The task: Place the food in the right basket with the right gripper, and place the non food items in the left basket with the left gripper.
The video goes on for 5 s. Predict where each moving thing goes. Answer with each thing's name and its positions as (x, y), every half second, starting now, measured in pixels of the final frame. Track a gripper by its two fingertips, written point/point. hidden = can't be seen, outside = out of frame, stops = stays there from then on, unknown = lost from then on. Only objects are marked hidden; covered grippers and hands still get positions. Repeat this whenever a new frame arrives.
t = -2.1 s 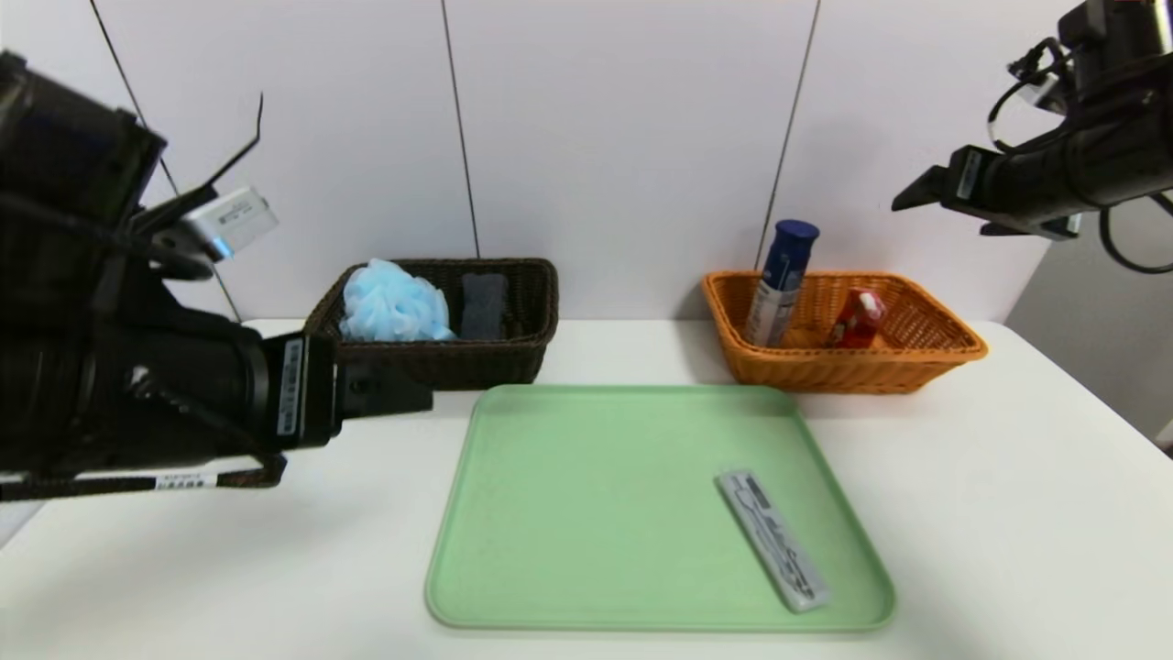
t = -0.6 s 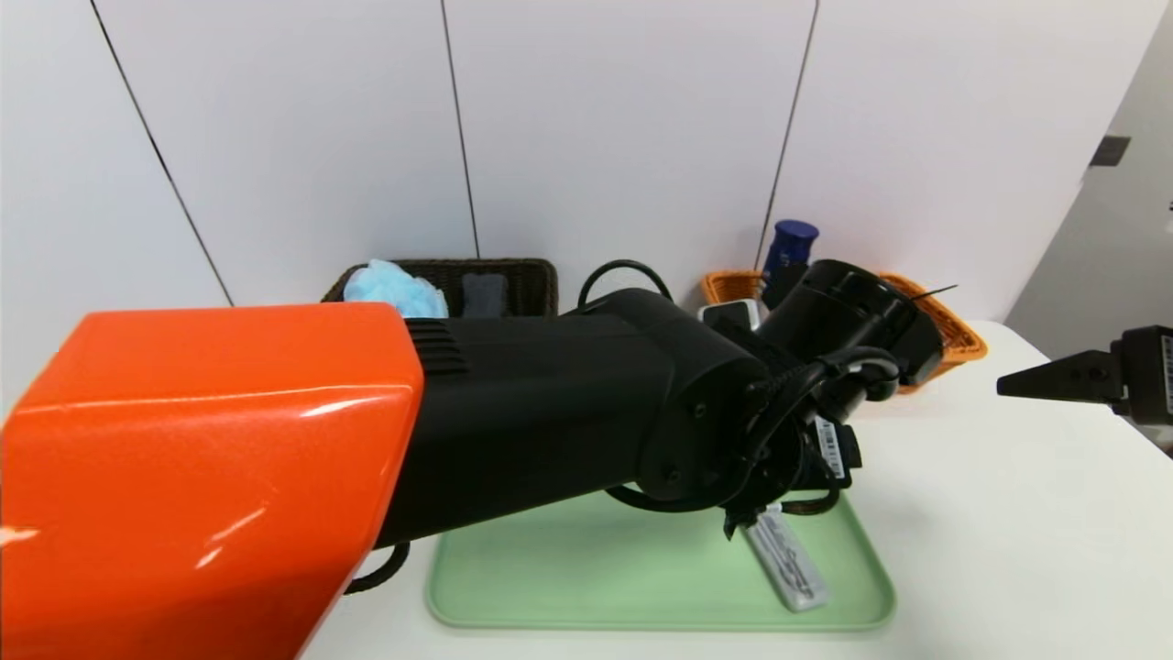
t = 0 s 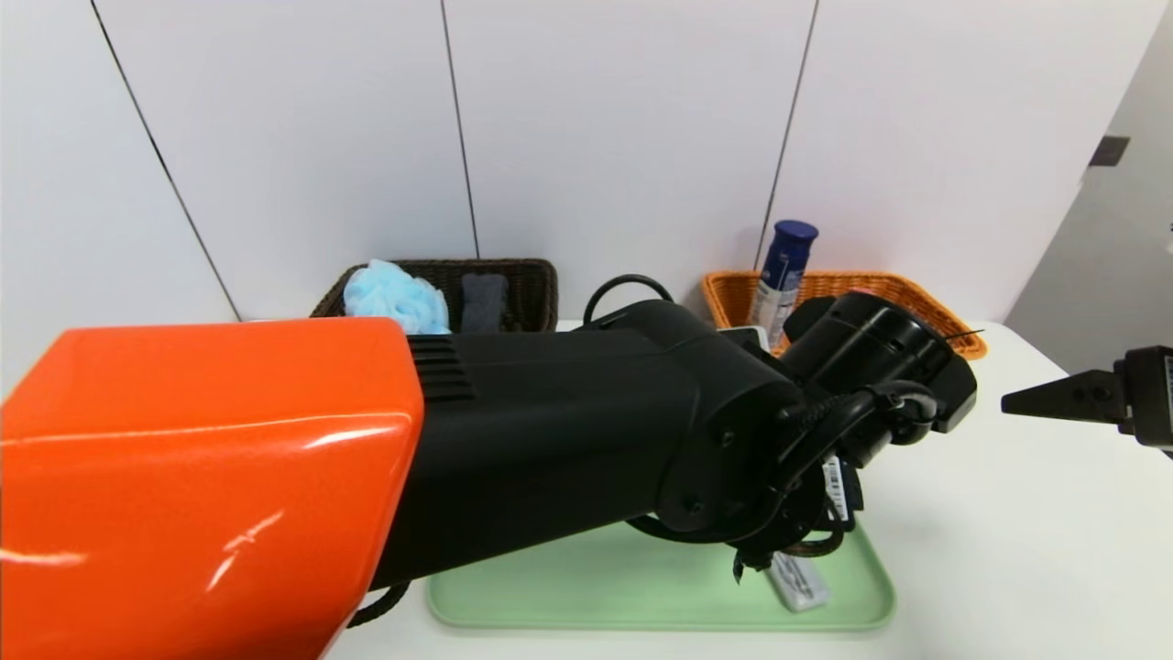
robot's left gripper: (699, 484)/(821, 486) (714, 500)/(838, 508) (714, 520)/(833, 533) (713, 524)/(828, 542) (713, 525)/(826, 547) (694, 503)/(798, 540) (703, 507)/(813, 540) (698, 522)/(811, 549) (710, 524)/(824, 558) stops
robot's right gripper: (1024, 413)/(1140, 431) (1031, 421)/(1148, 438) (1040, 432)/(1156, 449) (1043, 438)/(1159, 454) (1042, 440)/(1158, 456) (1032, 405)/(1147, 422) (1032, 408)/(1146, 424) (1027, 417)/(1141, 432) (1031, 416)/(1145, 431) stops

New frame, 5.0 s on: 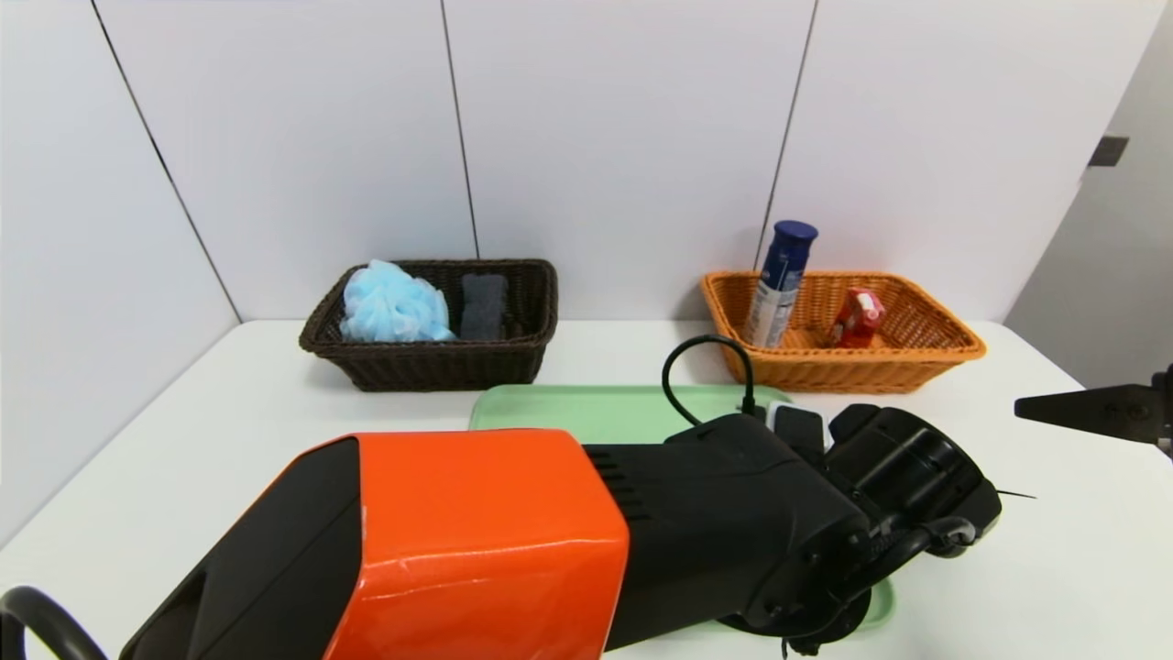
flat gray plastic case: hidden hidden hidden hidden (635, 329) (488, 231) (482, 258) (476, 284) (473, 295) (470, 303) (467, 310)
robot's left gripper: (715, 524)/(827, 562) (739, 532)/(795, 551) (749, 534)/(782, 545) (739, 482)/(774, 490) (618, 289)/(650, 282) (472, 222)/(496, 210) (470, 251)/(492, 242) (470, 278)/(491, 271) (467, 289)/(487, 283) (466, 287)/(486, 282) (452, 290)/(497, 278)
robot's right gripper: (1038, 417)/(1151, 428) (1042, 416)/(1154, 427) (1043, 416)/(1155, 425) (1040, 425)/(1151, 433) (1016, 424)/(1129, 434) (983, 400)/(1093, 412) (954, 321)/(1060, 327) (944, 324)/(1048, 330) stops

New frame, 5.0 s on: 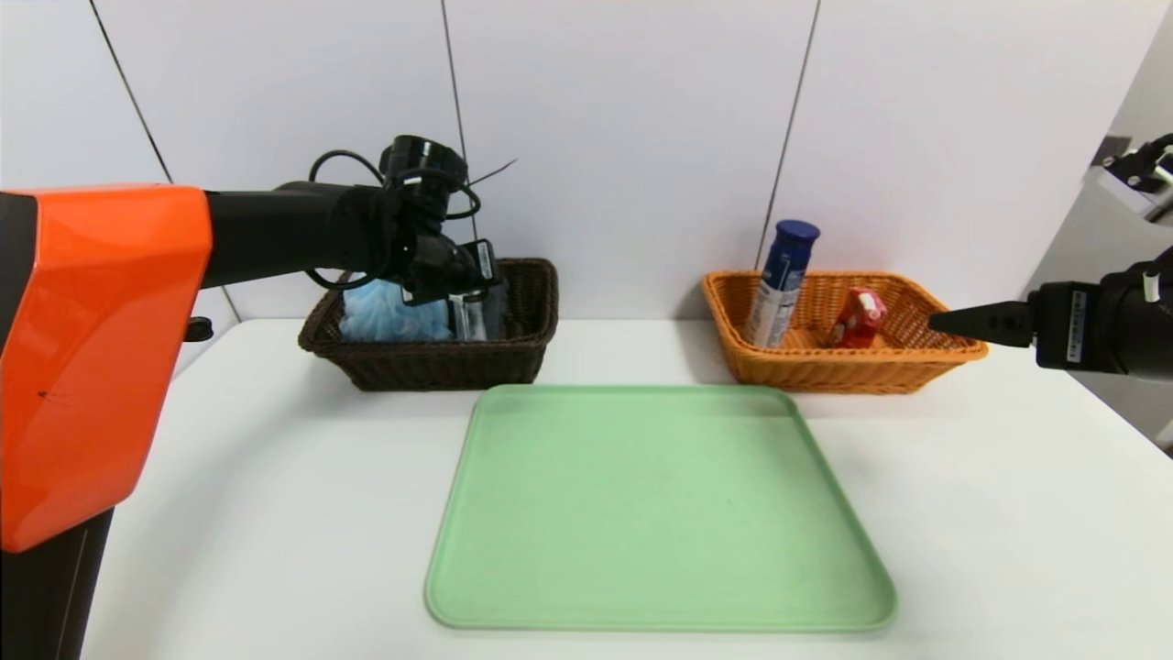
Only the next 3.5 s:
robot's left gripper: (452, 290)/(497, 278) (394, 200)/(469, 189) (84, 138)/(226, 151) outside outside outside outside outside
robot's right gripper: (946, 327)/(1050, 333) (947, 320)/(1051, 321) (963, 321)/(1071, 300) (1108, 377)/outside outside stops

